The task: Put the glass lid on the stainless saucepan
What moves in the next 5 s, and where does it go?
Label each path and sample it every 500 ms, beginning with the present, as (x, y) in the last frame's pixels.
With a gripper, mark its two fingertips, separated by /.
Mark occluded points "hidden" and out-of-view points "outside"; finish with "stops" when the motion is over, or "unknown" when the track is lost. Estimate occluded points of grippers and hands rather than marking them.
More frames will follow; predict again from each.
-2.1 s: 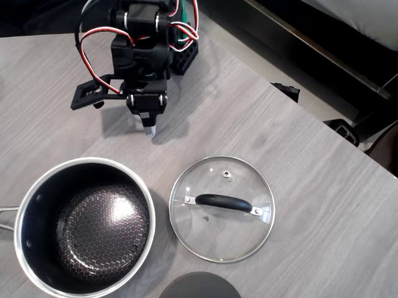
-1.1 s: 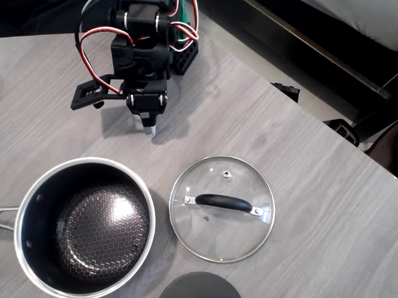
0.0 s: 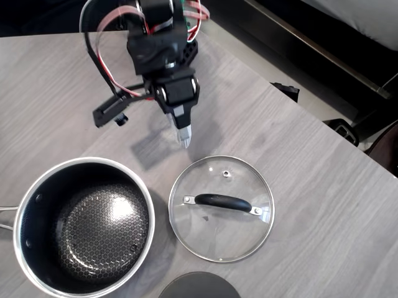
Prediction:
glass lid with black handle: (222, 209) (222, 209) (222, 209) (222, 209) (222, 206) (222, 197) (235, 195) (244, 200) (171, 210) (99, 219) (86, 219)
gripper: (186, 147)/(186, 147) (247, 194)/(247, 194) (240, 194)/(240, 215) (223, 187)/(221, 206) (223, 185)/(222, 203) (222, 185)/(222, 188) (233, 181)/(233, 184) (277, 179)/(278, 182) (172, 205)/(170, 208) (80, 204)/(78, 207) (64, 211)/(61, 214)

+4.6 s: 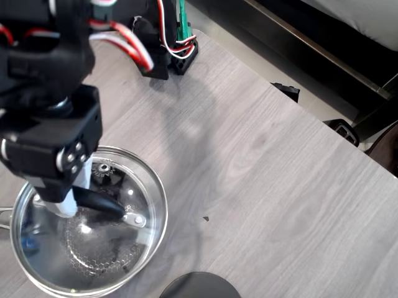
glass lid with black handle: (89, 220) (85, 219) (83, 219) (83, 222) (84, 225) (83, 226) (83, 227) (83, 227) (84, 229) stops
gripper: (78, 204)/(76, 207) (65, 212)/(62, 216) (67, 216)/(64, 219) (66, 226)/(63, 229) (67, 228)/(53, 246) (65, 228)/(47, 251) (53, 225)/(32, 248) (65, 225)/(53, 241) (70, 232)/(68, 235) (71, 234)/(69, 237) (66, 227)/(45, 256)

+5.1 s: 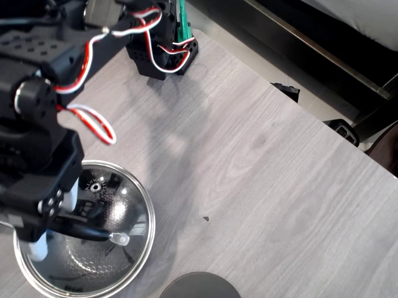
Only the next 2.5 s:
gripper: (69, 217)/(47, 247) (132, 162)/(124, 183) (168, 139)/(168, 139) (165, 132)/(165, 132) stops

